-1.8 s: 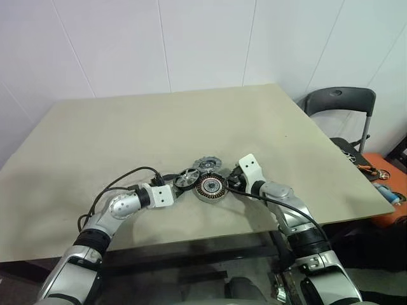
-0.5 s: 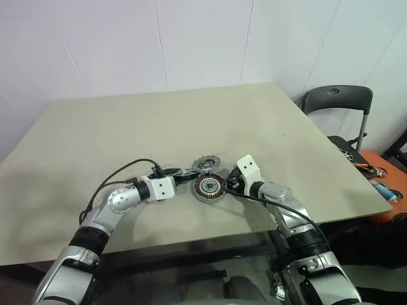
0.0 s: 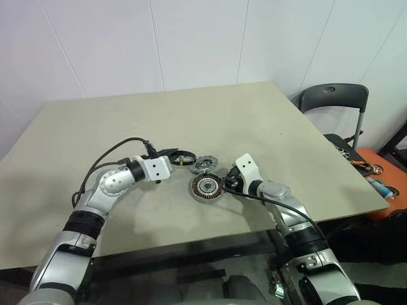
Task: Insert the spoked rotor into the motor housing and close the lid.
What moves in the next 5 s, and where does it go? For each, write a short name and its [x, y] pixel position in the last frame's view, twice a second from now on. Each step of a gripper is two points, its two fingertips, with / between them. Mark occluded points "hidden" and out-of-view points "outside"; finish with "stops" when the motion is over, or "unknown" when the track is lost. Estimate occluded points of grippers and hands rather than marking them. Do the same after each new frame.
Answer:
spoked rotor: [182, 158] [188, 139] [195, 168] [203, 173] [206, 173] [207, 178] [207, 180] [208, 167] [228, 165] [227, 167] [217, 178]
motor housing with copper coils: [207, 188] [207, 188] [209, 188] [210, 188] [212, 189] stops
gray motor lid: [203, 165] [203, 165] [205, 165] [207, 165] [208, 164] stops
left gripper: [179, 149]/[179, 154] [182, 130]/[183, 137] [191, 163]/[191, 169] [198, 171]/[198, 178] [201, 172]/[201, 179] [202, 176]/[202, 183] [203, 179]/[202, 186] [204, 164]/[204, 171] [226, 161]/[225, 167] [223, 164]/[222, 170] [214, 176]/[213, 182]
right gripper: [221, 183]/[228, 174] [221, 182]/[228, 173] [223, 172]/[233, 165] [225, 171]/[234, 164] [239, 167]/[249, 161] [250, 167]/[260, 161] [251, 173]/[261, 167] [249, 176]/[260, 169] [248, 176]/[259, 170] [246, 176]/[256, 169] [244, 175]/[255, 169]

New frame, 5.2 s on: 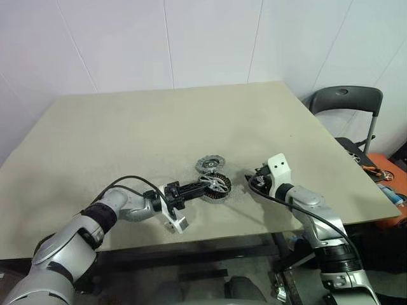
spoked rotor: [214, 186] [214, 163] [218, 170] [214, 180] [212, 179] [166, 167] [172, 175] [170, 175] [166, 176] stops
motor housing with copper coils: [214, 188] [214, 187] [213, 188] [213, 188] [212, 188] [212, 187] [211, 187] [209, 187] [205, 186] stops
gray motor lid: [211, 164] [210, 164] [209, 164] [209, 164] [209, 164] [208, 164] [207, 164] [205, 163] [202, 163] stops
left gripper: [211, 184]/[209, 190] [211, 161]/[211, 168] [216, 166]/[214, 173] [214, 169]/[212, 182] [205, 159]/[205, 181] [165, 130]/[171, 153] [162, 135]/[167, 157] [142, 147]/[147, 170] [129, 132]/[146, 143] [131, 139]/[148, 149] [132, 142]/[149, 151]
right gripper: [244, 175]/[255, 169] [244, 175]/[255, 169] [244, 175]/[254, 169] [244, 176]/[254, 170] [244, 176]/[254, 170] [240, 175]/[250, 169] [236, 175]/[246, 168] [192, 156]/[200, 146] [185, 180]/[190, 171] [162, 177]/[169, 169] [165, 178]/[170, 170]

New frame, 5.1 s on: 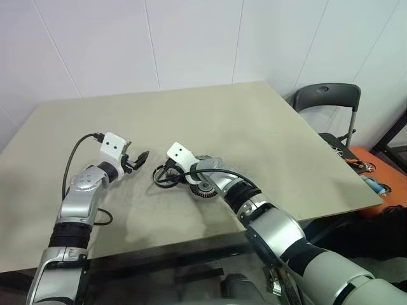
spoked rotor: [166, 176] [168, 173] [167, 174] [177, 174] [203, 167] [206, 168] [191, 181] [194, 179] [196, 181] [199, 183] [200, 185]
left gripper: [132, 142]/[149, 151] [132, 144]/[149, 153] [132, 145]/[150, 154] [132, 147]/[150, 155] [135, 146]/[153, 154] [140, 142]/[157, 151] [141, 142]/[158, 150] [142, 142]/[159, 151] [142, 143]/[159, 151] [142, 143]/[160, 151] [151, 154]/[166, 163]
right gripper: [165, 178]/[170, 170] [167, 175]/[170, 172] [166, 176]/[170, 172] [178, 175]/[180, 171] [204, 168]/[205, 165] [206, 170]/[208, 166] [192, 182]/[194, 178] [196, 178]/[198, 174] [203, 173]/[204, 169] [209, 167]/[211, 164] [214, 174]/[215, 164]

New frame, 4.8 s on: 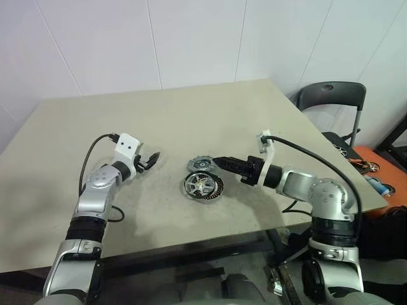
left gripper: [143, 144]/[160, 152] [164, 168]/[174, 179] [162, 175]/[172, 184] [161, 174]/[172, 183] [160, 174]/[172, 182] [158, 174]/[171, 182] stops
right gripper: [212, 160]/[215, 158] [216, 194]/[215, 172] [218, 193]/[216, 175] [212, 191]/[213, 179] [207, 190]/[210, 183] [208, 192]/[210, 186] [204, 190]/[206, 184] [195, 178]/[198, 174] [207, 203]/[204, 188] [208, 210]/[203, 192] [208, 209]/[203, 192]

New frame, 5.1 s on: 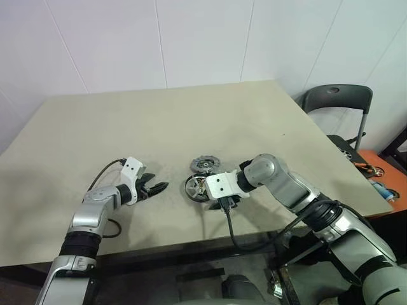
spoked rotor: [200, 188] [200, 185] [199, 181] [202, 186] [202, 183] [202, 183] [202, 184] [201, 184] [200, 183] [200, 179] [202, 169]
motor housing with copper coils: [210, 189] [208, 188] [206, 188] [202, 187] stops
gray motor lid: [205, 164] [202, 165] [199, 166] [197, 170] [196, 165] stops
right gripper: [208, 208]/[203, 191] [204, 204]/[201, 191] [198, 199]/[199, 189] [197, 204]/[199, 195] [201, 202]/[202, 193] [203, 203]/[203, 193] [200, 197]/[199, 184] [200, 196]/[199, 185] [200, 195]/[200, 188] [200, 190]/[201, 184] [200, 175]/[201, 170]

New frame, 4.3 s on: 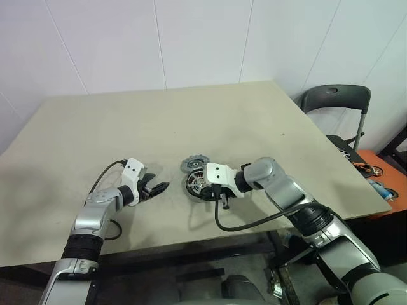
spoked rotor: [200, 183] [201, 173] [202, 163] [211, 156] [193, 173] [176, 186] [179, 185] stops
right gripper: [200, 196]/[200, 190] [200, 181]/[201, 176] [201, 166]/[202, 161] [209, 152]/[210, 148] [198, 165]/[194, 158] [186, 164]/[178, 151] [186, 173]/[195, 163] [183, 182]/[197, 171] [178, 182]/[185, 172] [182, 178]/[185, 170] [182, 164]/[181, 157]

